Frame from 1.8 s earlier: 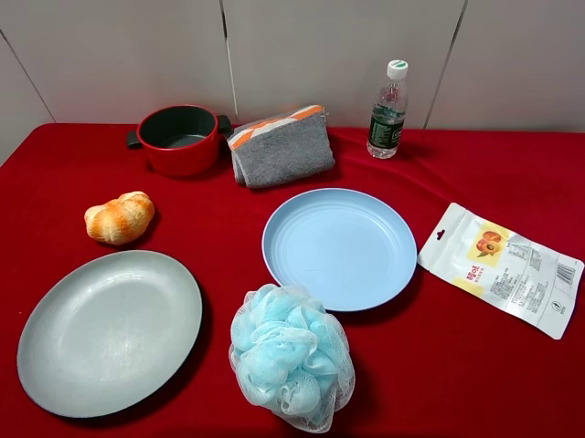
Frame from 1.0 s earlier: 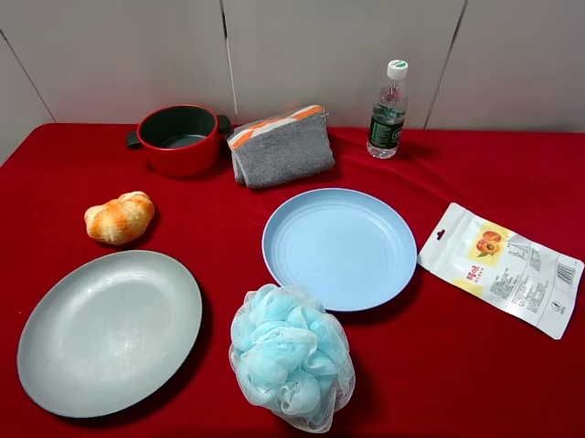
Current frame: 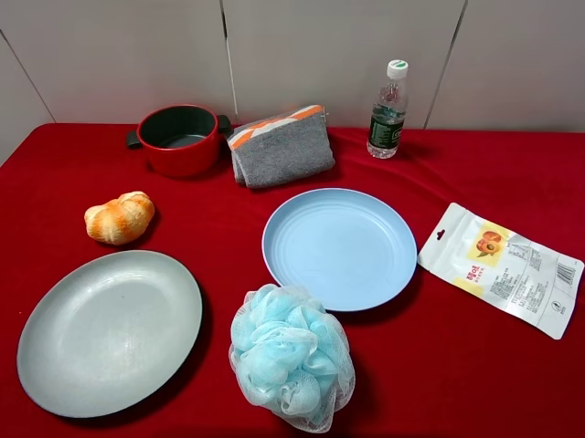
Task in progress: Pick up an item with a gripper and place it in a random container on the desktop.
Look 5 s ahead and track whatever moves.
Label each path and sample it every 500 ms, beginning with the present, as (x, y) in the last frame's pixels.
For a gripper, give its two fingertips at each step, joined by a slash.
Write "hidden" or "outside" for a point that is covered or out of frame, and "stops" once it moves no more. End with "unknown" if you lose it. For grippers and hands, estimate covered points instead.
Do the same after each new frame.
black robot gripper: outside outside outside (82, 231)/(93, 214) (142, 258)/(154, 241) (200, 287)/(215, 273) (253, 322)/(271, 310) (278, 370)/(296, 359) (304, 384)/(320, 375) (314, 384)/(315, 359) (315, 385)/(294, 334)

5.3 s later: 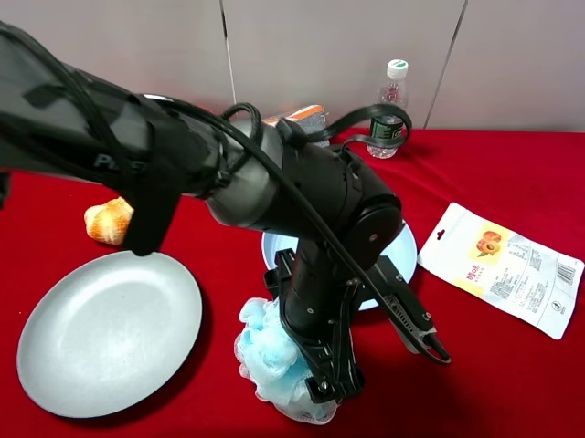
light blue mesh bath sponge: (291, 360) (289, 357) (287, 355) (287, 349) (288, 337) (296, 311) (304, 267) (313, 225) (325, 219) (336, 225) (343, 229)
black robot gripper: (316, 386)/(281, 318) (309, 375)/(286, 328) (303, 363)/(290, 338) (304, 357)/(291, 333) (306, 347)/(293, 321) (315, 321)/(299, 295) (324, 277)/(308, 254) (333, 234)/(317, 214) (341, 228)/(326, 208) (348, 231)/(332, 213) (355, 232)/(334, 210)

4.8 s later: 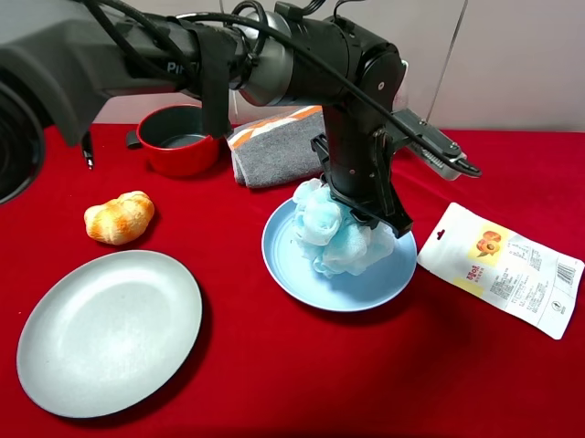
black robot gripper: (353, 234)/(336, 215) (359, 230)/(329, 199) (366, 226)/(321, 184) (373, 223)/(314, 168) (373, 168)/(300, 109) (316, 159)/(261, 115) (111, 196)/(72, 95) outside outside outside outside

